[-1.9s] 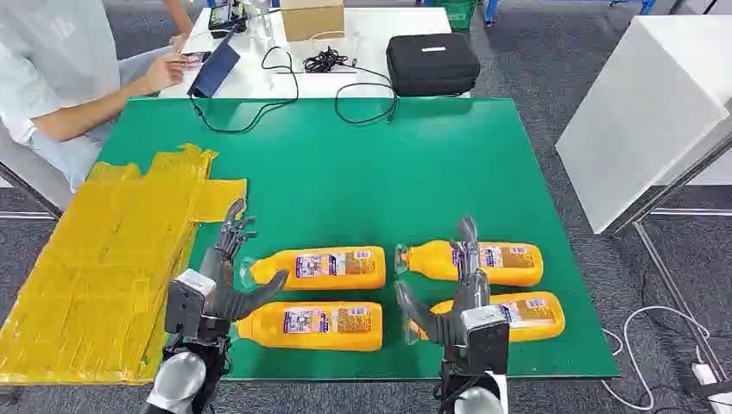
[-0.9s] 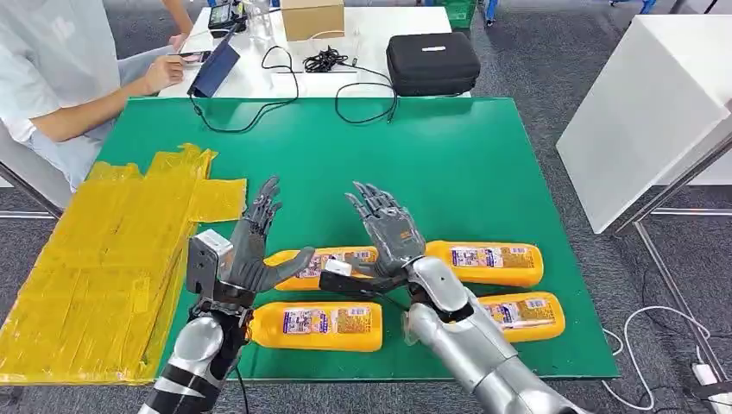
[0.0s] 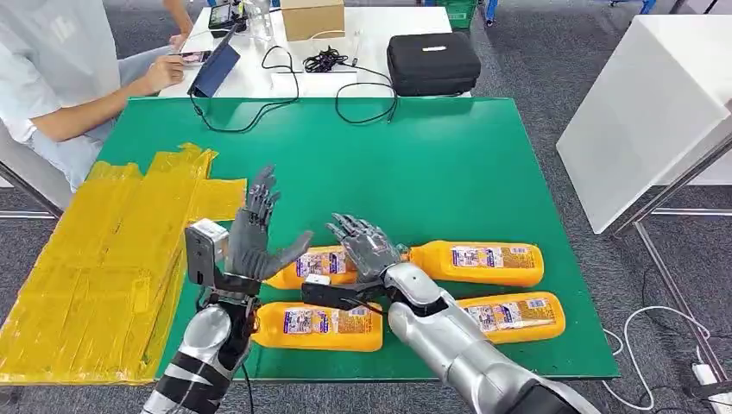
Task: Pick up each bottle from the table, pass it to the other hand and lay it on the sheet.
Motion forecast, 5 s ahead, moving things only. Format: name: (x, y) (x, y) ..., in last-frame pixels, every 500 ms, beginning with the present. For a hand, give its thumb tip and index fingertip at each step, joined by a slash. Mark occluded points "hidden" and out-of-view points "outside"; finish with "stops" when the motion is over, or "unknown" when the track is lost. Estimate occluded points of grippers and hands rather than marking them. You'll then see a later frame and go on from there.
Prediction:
orange detergent bottle: (317, 268) (320, 261) (324, 255) (326, 256) (333, 253) (334, 214) (361, 165) (420, 144) (423, 158) (368, 176) (336, 191)
orange detergent bottle: (472, 262) (472, 262) (472, 262) (472, 263) (481, 264) (489, 264) stops
left robot hand: (310, 233)/(271, 167) (264, 220)/(211, 161) (217, 206)/(151, 156) (216, 209)/(151, 159) (220, 214)/(156, 165) (225, 223)/(161, 174) (231, 233)/(170, 180) (247, 237)/(188, 181) (282, 273)/(277, 189) (288, 289)/(303, 195) (286, 292)/(301, 197)
right robot hand: (324, 280)/(327, 223) (334, 282)/(339, 228) (344, 284)/(350, 232) (351, 286)/(356, 236) (361, 285)/(363, 235) (370, 255)/(379, 200) (394, 222)/(421, 166) (422, 212)/(474, 163) (412, 230)/(470, 183) (375, 245)/(423, 194) (354, 255)/(394, 201)

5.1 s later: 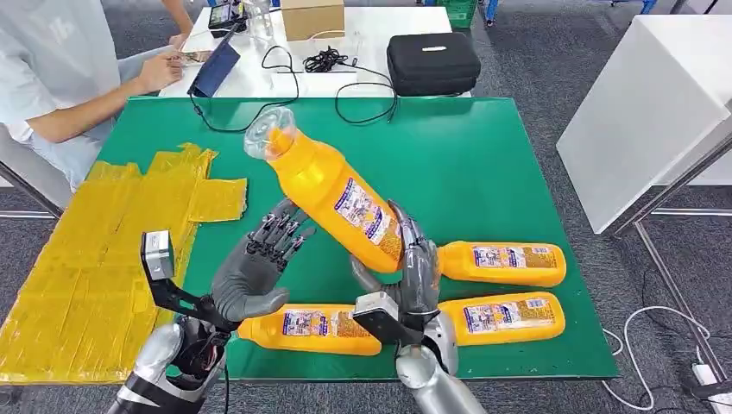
orange detergent bottle: (332, 194) (332, 196) (266, 226) (223, 244) (221, 245) (221, 244) (224, 244) (221, 237) (187, 199) (171, 170) (152, 150)
left robot hand: (286, 293)/(300, 198) (286, 293)/(299, 198) (267, 275)/(273, 186) (252, 262)/(254, 181) (248, 260)/(250, 182) (249, 255)/(245, 199) (254, 248)/(238, 211) (255, 242)/(234, 207) (226, 211)/(197, 176) (182, 205)/(177, 138) (167, 183)/(172, 124)
right robot hand: (351, 257)/(390, 202) (351, 257)/(390, 204) (314, 282)/(334, 219) (288, 296)/(295, 229) (284, 296)/(290, 230) (284, 296)/(288, 230) (285, 297)/(291, 232) (293, 299)/(307, 232) (337, 294)/(383, 214) (415, 272)/(486, 188) (442, 263)/(517, 179)

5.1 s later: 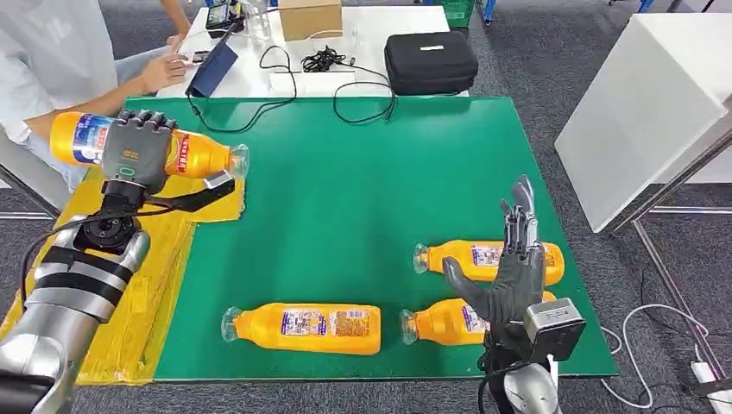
orange detergent bottle: (149, 146) (151, 148) (151, 148) (151, 148) (151, 156) (153, 197) (154, 219) (153, 213) (157, 224) (162, 234) (163, 233)
left robot hand: (164, 178)/(172, 121) (167, 180)/(175, 122) (167, 180)/(176, 122) (167, 180)/(175, 122) (167, 185)/(174, 130) (169, 215)/(169, 170) (169, 230)/(166, 192) (168, 226)/(165, 187) (172, 236)/(169, 200) (175, 244)/(172, 202) (180, 242)/(173, 192)
right robot hand: (447, 261)/(523, 177) (446, 260)/(524, 176) (446, 260)/(524, 176) (446, 260)/(524, 176) (443, 259)/(519, 176) (425, 255)/(493, 174) (414, 254)/(476, 174) (410, 257)/(471, 178) (407, 257)/(467, 180) (403, 255)/(463, 179) (401, 255)/(460, 178)
human hand on the left: (178, 56)/(191, 61) (178, 56)/(190, 61) (178, 55)/(192, 56) (178, 55)/(193, 57) (179, 55)/(190, 58) (180, 54)/(193, 56) (180, 54)/(194, 56) (179, 55)/(192, 58) (178, 55)/(190, 57) (170, 49)/(181, 51) (115, 75)/(124, 82)

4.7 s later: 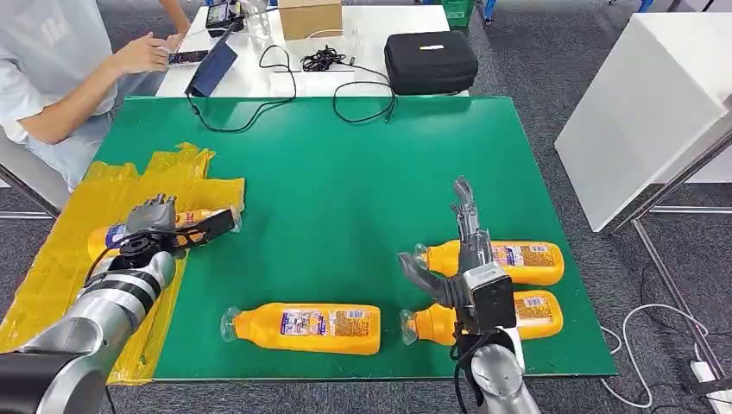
orange detergent bottle: (162, 234) (164, 232) (177, 221) (183, 240) (193, 271) (202, 296) (201, 284) (179, 220) (182, 73) (188, 77) (202, 76)
orange detergent bottle: (307, 327) (307, 327) (307, 327) (307, 327) (306, 328) (306, 327) (307, 322) (308, 316) (308, 316) (307, 313) (304, 301)
left robot hand: (176, 245)/(173, 197) (183, 240)/(173, 189) (234, 168)/(201, 106) (252, 169)/(217, 87) (268, 178)/(236, 91) (279, 186)/(248, 97) (266, 197)/(230, 115) (251, 205)/(213, 129) (245, 217)/(206, 142) (254, 216)/(216, 137) (260, 213)/(223, 133)
right robot hand: (401, 255)/(461, 178) (401, 255)/(459, 178) (401, 279)/(455, 207) (333, 306)/(327, 238) (302, 313)/(291, 251) (278, 324)/(263, 268) (279, 347)/(266, 291) (288, 360)/(270, 280) (325, 355)/(324, 278) (340, 337)/(344, 270) (342, 327)/(341, 268)
human hand on the left: (165, 46)/(176, 47) (82, 94)/(89, 105) (135, 174)/(118, 197) (133, 183)/(124, 208) (142, 206)/(131, 232) (145, 228)/(133, 258) (132, 231)/(125, 269) (149, 176)/(146, 195) (164, 72)/(192, 99) (180, 79)/(206, 98) (170, 60)/(186, 65)

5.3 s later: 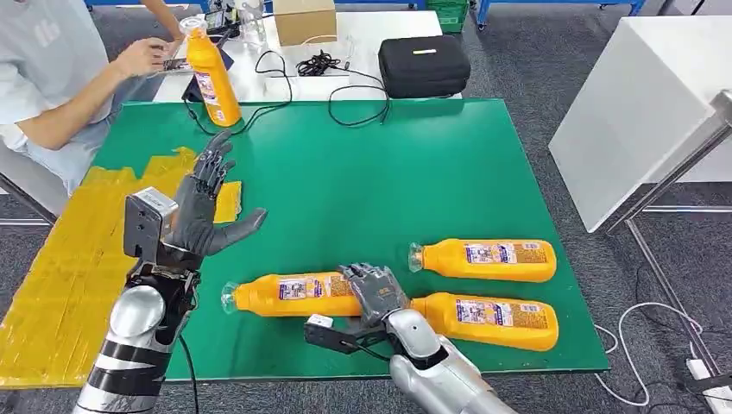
orange detergent bottle: (303, 294) (320, 269) (419, 226) (383, 211) (329, 222) (283, 240) (257, 248) (250, 249) (244, 239) (210, 230) (170, 222)
left robot hand: (264, 212)/(228, 130) (265, 226)/(229, 146) (281, 273)/(240, 182) (301, 304)/(312, 212) (310, 288)/(318, 207) (306, 275)/(312, 204) (288, 267)/(294, 209) (285, 262)/(270, 223) (284, 248)/(260, 212) (239, 245)/(227, 205) (183, 244)/(188, 199)
right robot hand: (343, 321)/(340, 268) (359, 308)/(368, 253) (427, 282)/(467, 240) (393, 269)/(431, 224) (354, 277)/(386, 224) (321, 293)/(343, 233) (301, 301)/(313, 240) (297, 305)/(309, 242) (295, 310)/(321, 238) (349, 290)/(400, 213) (416, 264)/(496, 183)
human hand on the left: (164, 49)/(174, 45) (175, 59)/(190, 63) (173, 55)/(183, 58) (170, 56)/(181, 60) (170, 56)/(181, 59) (170, 56)/(180, 58) (170, 55)/(180, 58) (172, 57)/(186, 61) (165, 55)/(175, 62) stops

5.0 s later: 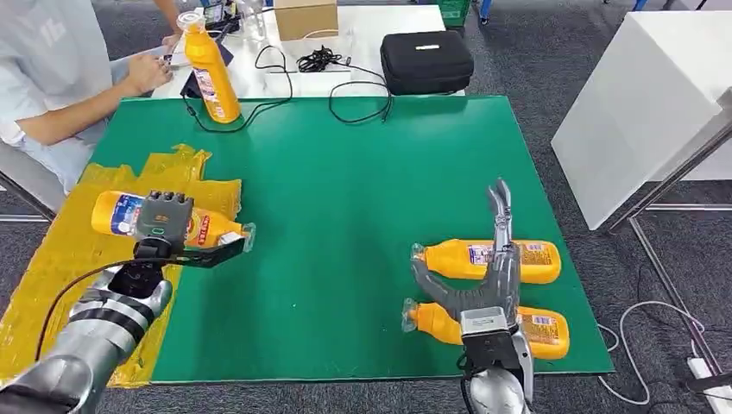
orange detergent bottle: (170, 222) (160, 229) (167, 225) (176, 223) (180, 244) (180, 240) (180, 238) (180, 242) stops
orange detergent bottle: (489, 261) (489, 261) (489, 261) (489, 261) (489, 261) (489, 261) (489, 261) (488, 260) (482, 253) (470, 244) (457, 195)
left robot hand: (183, 244)/(188, 199) (174, 248)/(178, 203) (181, 244)/(178, 194) (196, 221)/(166, 159) (191, 211)/(129, 162) (186, 223)/(130, 172) (194, 222)/(140, 171) (208, 224)/(157, 171) (222, 228)/(174, 172) (231, 239)/(186, 183) (287, 275)/(266, 195)
right robot hand: (416, 264)/(496, 183) (416, 256)/(499, 176) (416, 254)/(495, 177) (424, 260)/(469, 183) (470, 263)/(485, 194) (502, 262)/(514, 215) (495, 276)/(507, 231) (481, 279)/(490, 231) (475, 272)/(478, 232) (464, 265)/(472, 222) (449, 225)/(478, 176)
human hand on the left: (161, 57)/(172, 64) (162, 52)/(176, 45) (165, 53)/(180, 43) (170, 54)/(182, 56) stops

